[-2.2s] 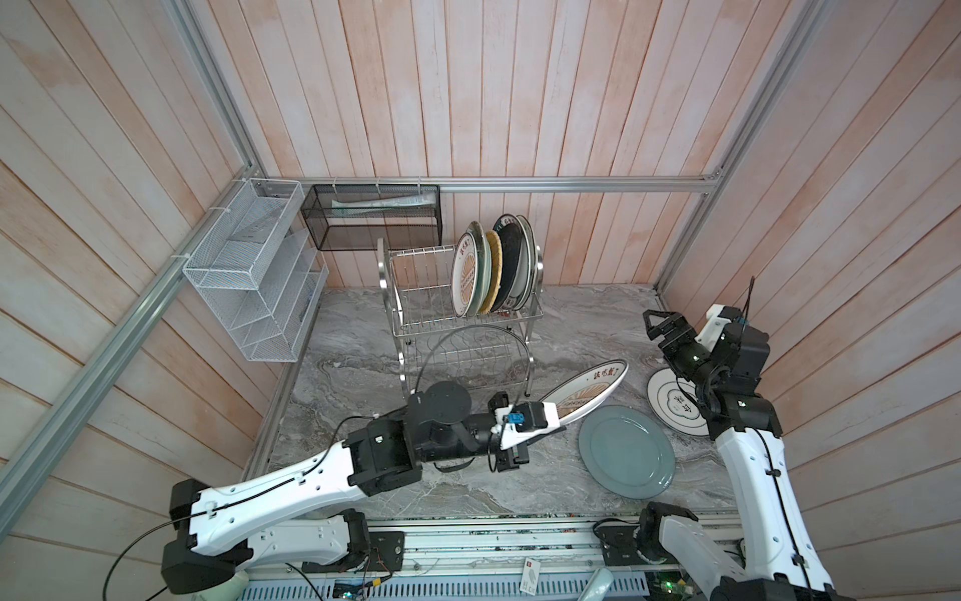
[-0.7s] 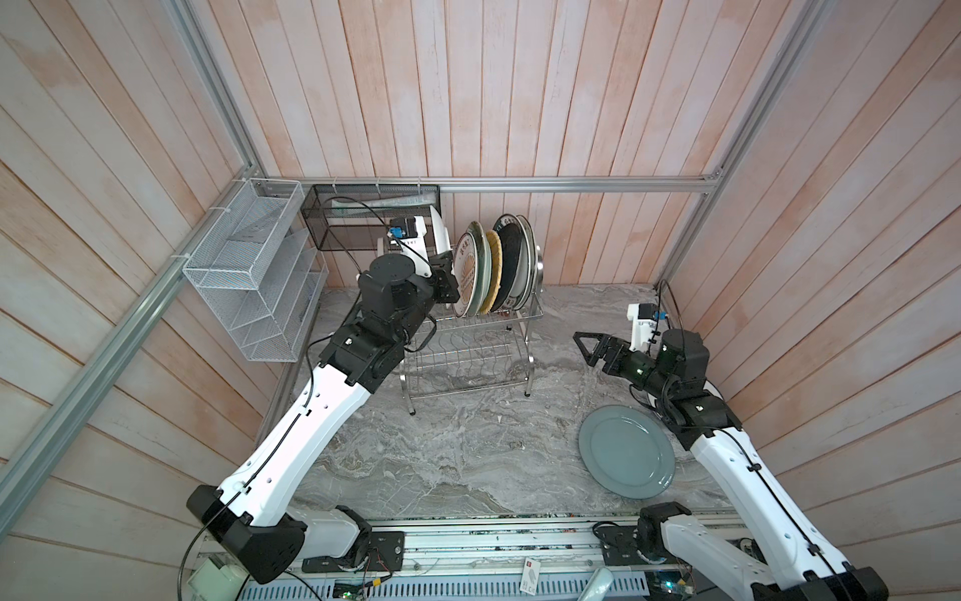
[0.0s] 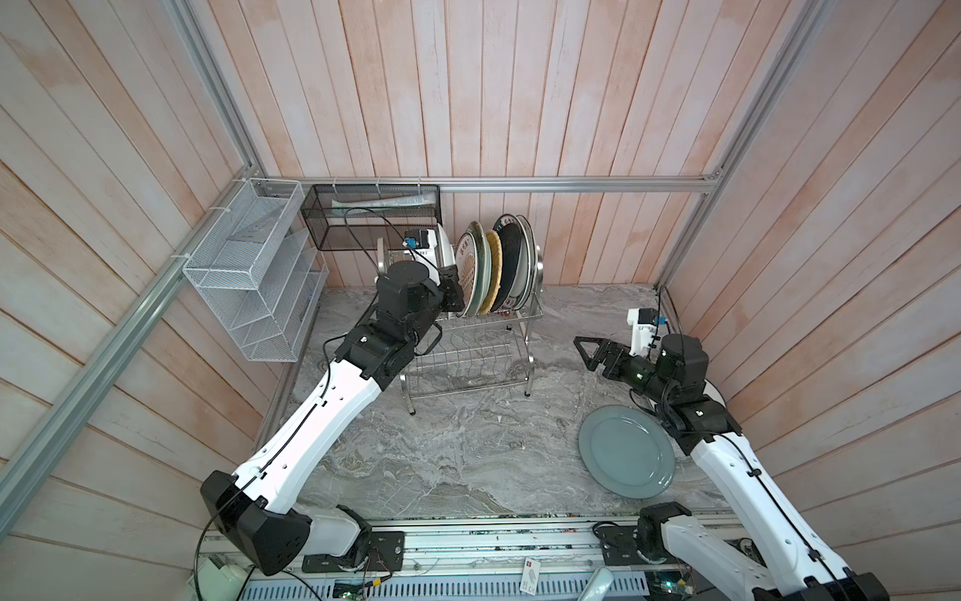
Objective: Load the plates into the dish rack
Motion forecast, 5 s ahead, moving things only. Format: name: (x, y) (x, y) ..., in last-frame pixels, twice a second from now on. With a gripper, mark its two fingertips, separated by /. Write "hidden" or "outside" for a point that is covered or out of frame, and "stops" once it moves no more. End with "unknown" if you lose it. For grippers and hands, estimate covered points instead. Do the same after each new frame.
white plate with dark rim: (686, 401) (686, 401) (686, 401) (686, 401) (686, 401) (686, 401) (686, 401) (686, 400) (686, 396) (685, 374) (656, 356)
left gripper: (443, 267)/(452, 266) (448, 269)/(458, 267) (437, 252)/(468, 248) (386, 278)/(434, 290) (451, 368)/(476, 398) (461, 372)/(482, 402) (466, 376)/(487, 403) (465, 375)/(486, 399) (464, 374)/(486, 396) (457, 369)/(483, 390) (466, 374)/(491, 400)
right gripper: (574, 338)/(590, 370) (575, 338)/(590, 370) (577, 340)/(592, 371) (653, 355)/(655, 374) (680, 400)/(686, 416) (686, 413)/(690, 427) (687, 417)/(690, 430) (689, 414)/(690, 426) (685, 421)/(687, 428) (686, 403)/(687, 409) (664, 386)/(667, 391)

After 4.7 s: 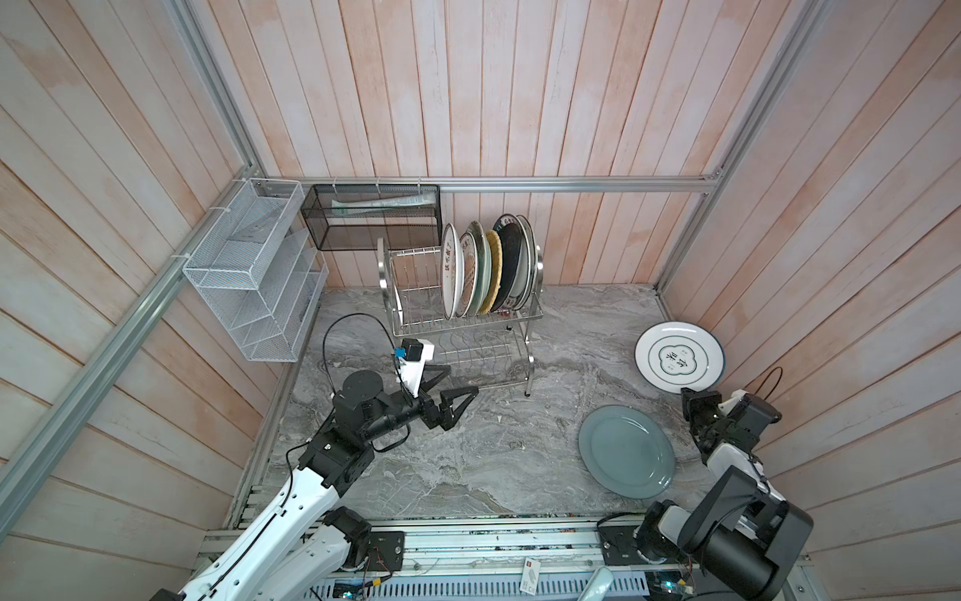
white plate with dark rim: (679, 358) (637, 355) (598, 353) (595, 353) (592, 356) (596, 358) (588, 367) (578, 376) (572, 402) (564, 395) (547, 337)
left gripper: (452, 367)/(479, 389) (478, 381)/(502, 410) (505, 395)/(527, 431) (552, 389)/(568, 432) (581, 379)/(578, 399) (585, 380)/(582, 391) (579, 390)/(577, 398) (572, 401)/(571, 408) (561, 426)/(563, 434) (546, 422)/(553, 430) (533, 373)/(543, 379)
right gripper: (683, 388)/(685, 394) (647, 384)/(651, 389) (614, 380)/(619, 385) (612, 381)/(616, 387) (610, 385)/(614, 391) (612, 389)/(617, 394) (609, 377)/(617, 392) (606, 363)/(617, 388) (605, 348)/(621, 379) (600, 346)/(614, 378) (590, 348)/(604, 382)

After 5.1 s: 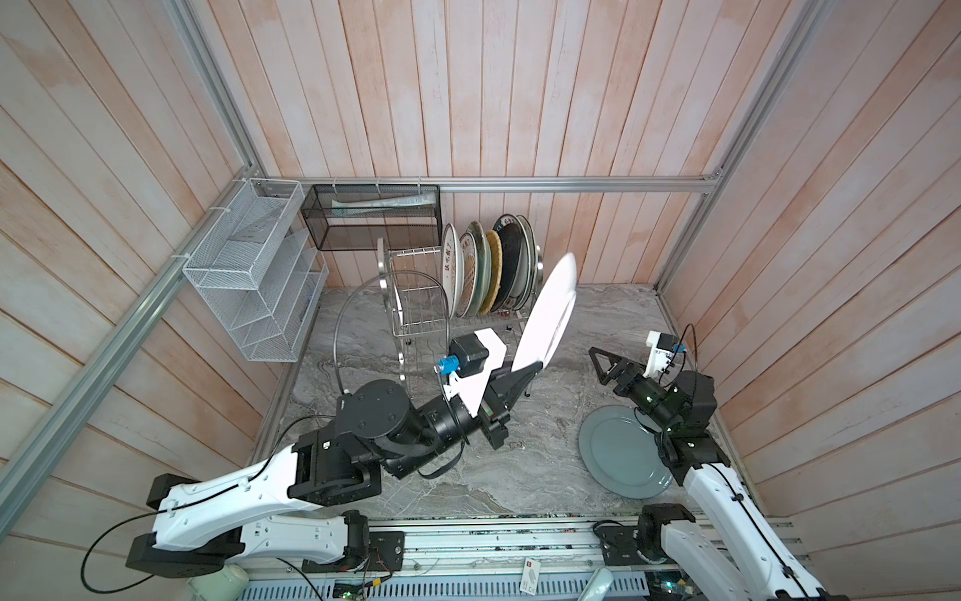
white plate with dark rim: (544, 320) (460, 226) (404, 203) (419, 241) (432, 268) (432, 272) stops
left gripper: (532, 359)/(542, 364) (461, 253)/(473, 252) (407, 216)/(419, 213) (418, 244)/(429, 242) (428, 265)/(438, 263) (429, 267)/(440, 266) (431, 266)/(442, 265) (437, 267)/(447, 265) (441, 273)/(454, 272) (433, 276)/(455, 276) (422, 274)/(448, 274)
right gripper: (589, 349)/(602, 383) (577, 359)/(593, 396) (570, 366)/(587, 402) (566, 371)/(586, 407) (564, 375)/(585, 411) stops

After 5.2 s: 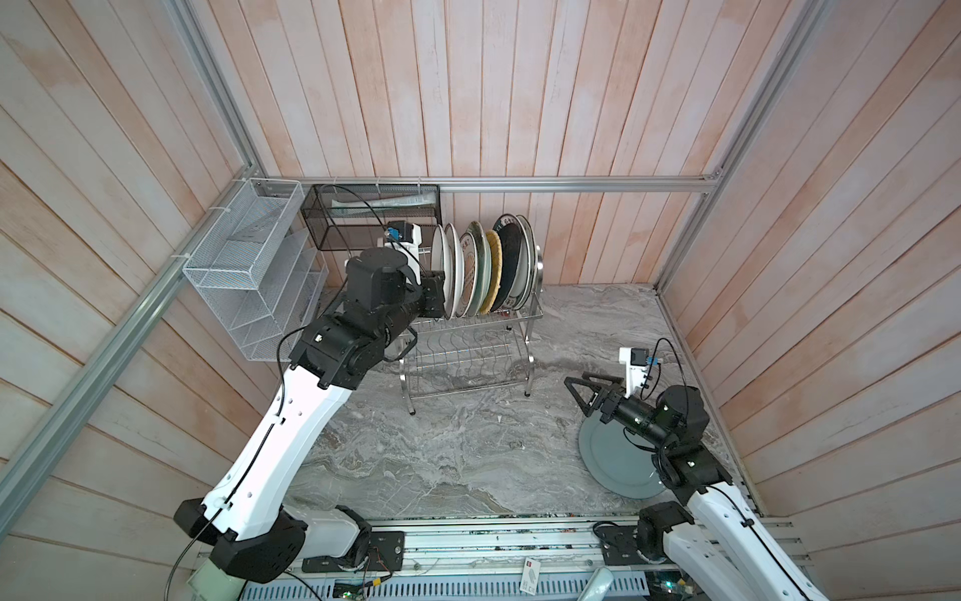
grey-green plate: (626, 451) (626, 451) (626, 451) (626, 451) (623, 450) (606, 446) (581, 438) (565, 433) stops
left gripper: (417, 272)/(444, 272) (392, 294)/(422, 297) (413, 380)/(446, 403) (446, 403)/(469, 422) (453, 403)/(474, 421) (458, 399)/(479, 415) (458, 396)/(479, 410) stops
right gripper: (566, 379)/(587, 416) (572, 379)/(592, 413) (626, 379)/(630, 402) (656, 413)/(664, 427) (650, 422)/(656, 435) (637, 419)/(641, 431) (611, 418)/(619, 435) (593, 423)/(605, 441) (592, 430)/(602, 444) (595, 432)/(602, 440) (598, 426)/(604, 433)

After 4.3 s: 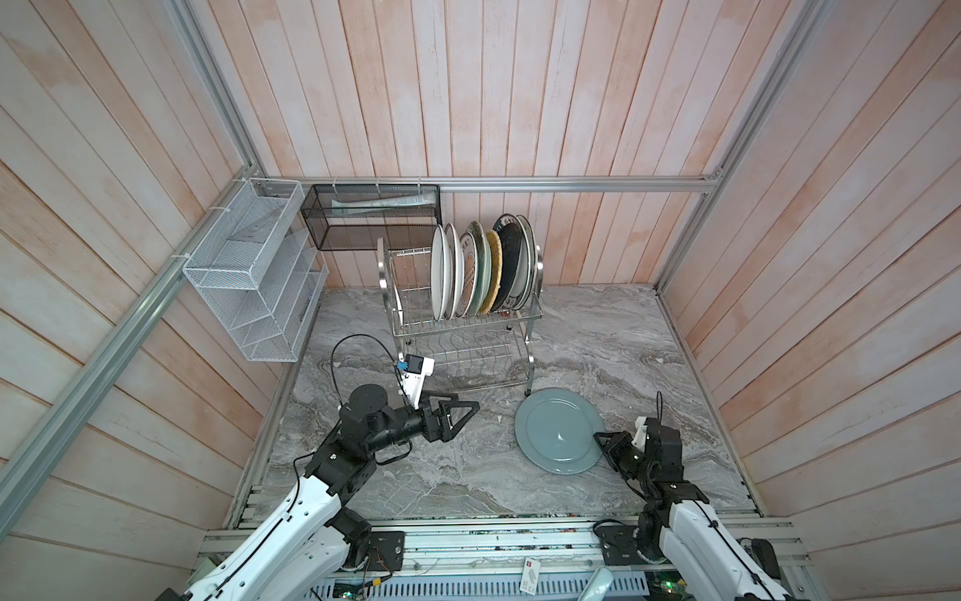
grey-green plate: (560, 431) (563, 428) (566, 425) (577, 406) (589, 386) (596, 379) (596, 380) (596, 385) (572, 400) (547, 408) (529, 382)
left gripper: (458, 395)/(480, 404) (453, 396)/(476, 407) (449, 397)/(471, 410) (476, 409)/(499, 436) (526, 419)/(553, 461) (577, 418)/(583, 458) (601, 407)/(595, 427) (605, 409)/(602, 416) (570, 419)/(571, 426) (535, 423)/(541, 430) (510, 396)/(519, 401)
right gripper: (593, 434)/(601, 443) (597, 428)/(603, 436) (601, 422)/(605, 428) (613, 403)/(617, 409) (626, 385)/(631, 391) (634, 379)/(638, 385) (634, 380)/(638, 386) (634, 380)/(640, 391) (634, 362)/(643, 383) (630, 349)/(642, 380) (604, 365)/(620, 395)

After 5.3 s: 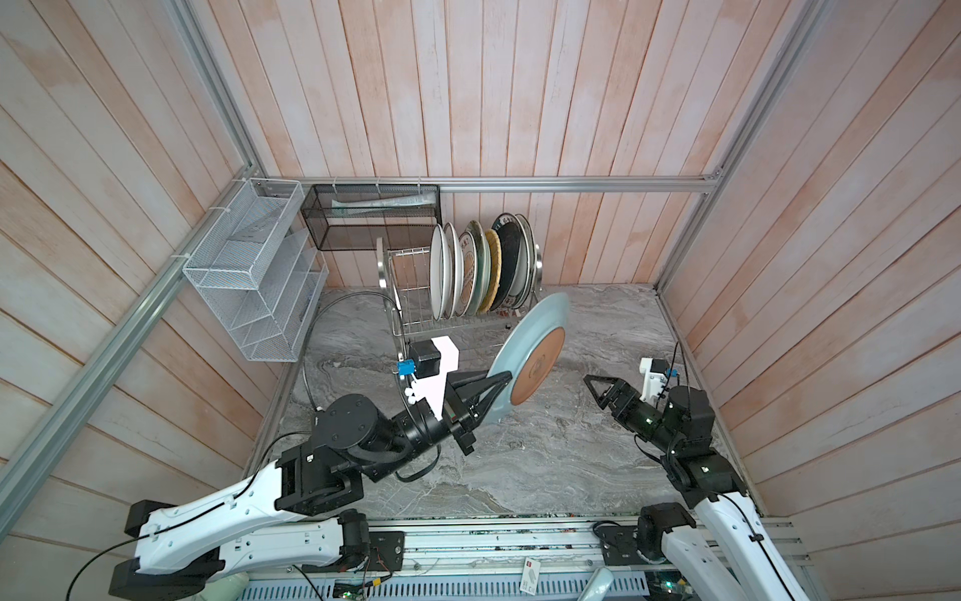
grey-green plate: (526, 358) (520, 255) (429, 195) (385, 212) (408, 240) (418, 266) (426, 271) stops
left gripper: (502, 373)/(512, 376) (499, 279)/(510, 281) (423, 210)/(434, 208) (379, 211)/(389, 208) (400, 229)/(411, 227) (412, 254)/(423, 252) (423, 266)/(434, 264) (429, 272)/(442, 270) (429, 272)/(443, 270) (426, 273)/(449, 273) (409, 252)/(438, 258)
right gripper: (584, 377)/(602, 407) (563, 386)/(581, 418) (550, 389)/(569, 420) (539, 394)/(559, 425) stops

